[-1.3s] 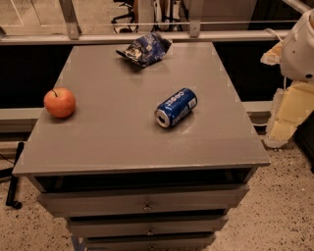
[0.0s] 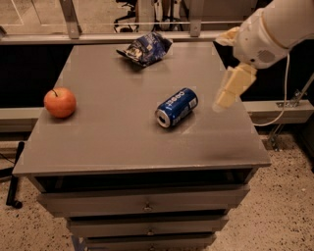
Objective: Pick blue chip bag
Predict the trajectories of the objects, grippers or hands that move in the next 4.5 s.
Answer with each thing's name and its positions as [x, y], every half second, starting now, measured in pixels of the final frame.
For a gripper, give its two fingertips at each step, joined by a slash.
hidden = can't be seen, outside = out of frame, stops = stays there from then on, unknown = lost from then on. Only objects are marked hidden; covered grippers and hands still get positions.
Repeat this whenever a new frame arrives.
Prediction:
robot gripper: [218, 109]/[216, 101] [205, 96]/[203, 89] [192, 83]/[189, 76] [178, 70]/[176, 64] [157, 54]/[157, 48] [153, 58]/[154, 46] [148, 61]/[151, 44] [145, 62]/[150, 44] [150, 54]/[153, 48] [160, 40]/[161, 36]

